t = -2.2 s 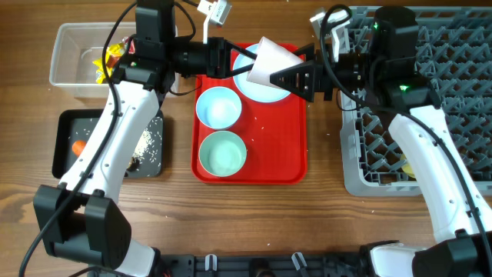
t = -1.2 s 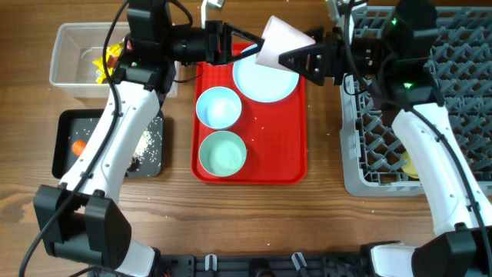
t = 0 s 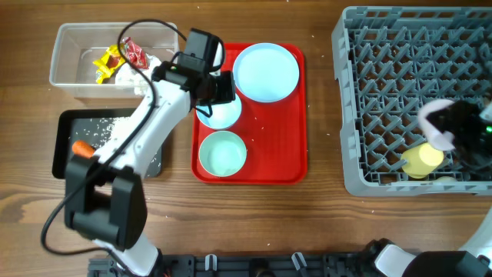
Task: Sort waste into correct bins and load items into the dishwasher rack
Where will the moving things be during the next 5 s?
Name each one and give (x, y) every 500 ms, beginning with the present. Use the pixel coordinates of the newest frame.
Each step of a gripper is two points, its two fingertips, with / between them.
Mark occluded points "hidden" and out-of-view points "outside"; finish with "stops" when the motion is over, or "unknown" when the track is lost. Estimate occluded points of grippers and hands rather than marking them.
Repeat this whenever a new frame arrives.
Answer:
pale pink cup: (440, 125) (453, 138) (465, 151) (477, 164) (462, 164) stops
light blue plate: (266, 72) (266, 72) (266, 72) (266, 72) (266, 72) (266, 72) (266, 72) (265, 74) (314, 53) (414, 27) (463, 43)
robot's left gripper: (226, 91)/(232, 91) (219, 98)/(224, 98) (217, 99)/(223, 98) (217, 99)/(223, 98) (217, 99)/(223, 99) (215, 99)/(224, 98) (185, 86)/(220, 78) stops
robot's right gripper: (429, 118)/(446, 138) (468, 144)/(484, 169) (466, 153)/(480, 177) (470, 155)/(485, 179) (468, 152)/(486, 182) (402, 61)/(438, 74) (275, 65)/(298, 70) (290, 86)/(294, 87) (321, 44)/(321, 44) outside outside

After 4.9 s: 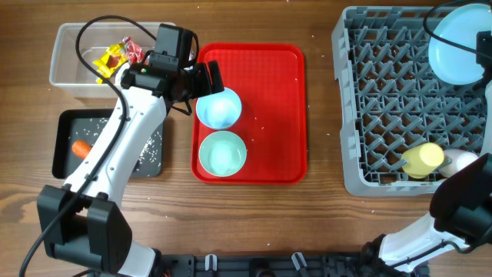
light blue plate: (462, 44) (460, 46) (452, 51) (451, 53) (465, 52) (490, 48) (478, 45) (462, 53) (454, 56) stops
light blue bowl: (218, 108) (218, 108) (218, 108) (218, 108) (218, 108) (218, 108) (218, 108) (218, 108) (218, 108) (218, 108) (230, 98)
robot's left gripper: (183, 87)/(219, 79) (183, 87)/(219, 79) (183, 87)/(219, 79) (183, 87)/(219, 79) (183, 87)/(219, 79) (183, 87)/(219, 79) (183, 87)/(219, 79) (183, 87)/(219, 79) (183, 87)/(219, 79) (183, 87)/(219, 79) (141, 99)/(175, 82)
robot's right gripper: outside outside (488, 36)/outside (465, 81)/(475, 96) (468, 75)/(468, 75) outside outside (480, 38)/outside (433, 4)/(474, 6) (286, 55)/(320, 57) (234, 97)/(244, 98)

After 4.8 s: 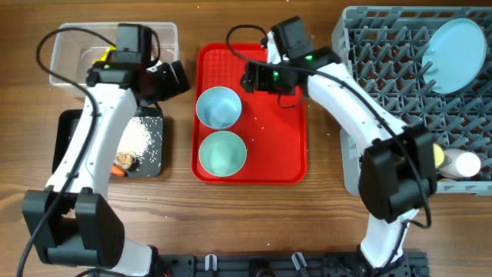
light blue bowl: (218, 108) (247, 84) (285, 61) (362, 36) (404, 24) (385, 36) (370, 49) (363, 55) stops
mint green bowl: (222, 153) (222, 153) (222, 153) (222, 153) (222, 153) (222, 153) (222, 153) (222, 153) (222, 153) (239, 137) (271, 109)
robot's left gripper: (152, 97)/(187, 82) (141, 99)/(175, 82) stops
robot's right gripper: (241, 82)/(268, 85) (237, 102)/(237, 102) (347, 35)/(348, 35) (428, 9)/(428, 9) (408, 8)/(408, 8) (386, 14)/(387, 14) (354, 35)/(370, 3) (288, 59)/(306, 26) (227, 141)/(252, 133) (258, 143)/(258, 143) (287, 110)/(288, 110)

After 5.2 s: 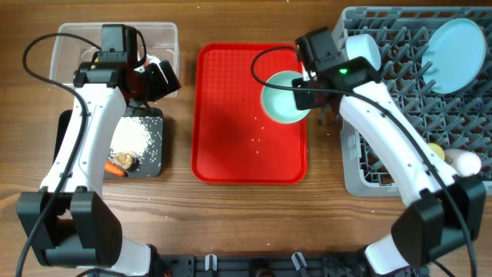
mint green bowl: (286, 97) (357, 89) (409, 87) (400, 87) (405, 79) (401, 73) (401, 74) (401, 74) (407, 75) (413, 76) (409, 83)
robot's right gripper: (314, 91)/(315, 91) (409, 61)/(409, 61) (418, 73)/(418, 73) (411, 67)/(411, 66) (398, 68)/(401, 61) (373, 74)/(392, 54) (423, 43)/(460, 63) (425, 87)/(427, 89) (433, 90)/(434, 90) (424, 70)/(424, 70) (413, 73)/(414, 72)

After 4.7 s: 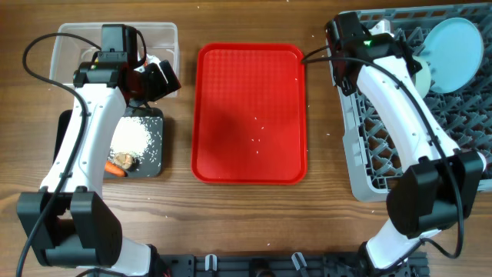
mint green bowl: (412, 78) (407, 87) (394, 90) hidden hidden (377, 122) stops
robot's left gripper: (142, 99)/(175, 82) (142, 99)/(175, 82) (142, 99)/(175, 82) (142, 99)/(175, 82) (142, 99)/(175, 82) (142, 99)/(176, 82) (142, 99)/(176, 82) (143, 96)/(176, 80) (124, 131)/(163, 126) (129, 148)/(164, 144) (129, 149)/(165, 145)
robot's right gripper: (420, 67)/(420, 67) (410, 76)/(411, 76) (369, 93)/(388, 67) (314, 74)/(358, 60) (268, 79)/(305, 64) (346, 121)/(389, 118) (347, 142)/(383, 142) stops

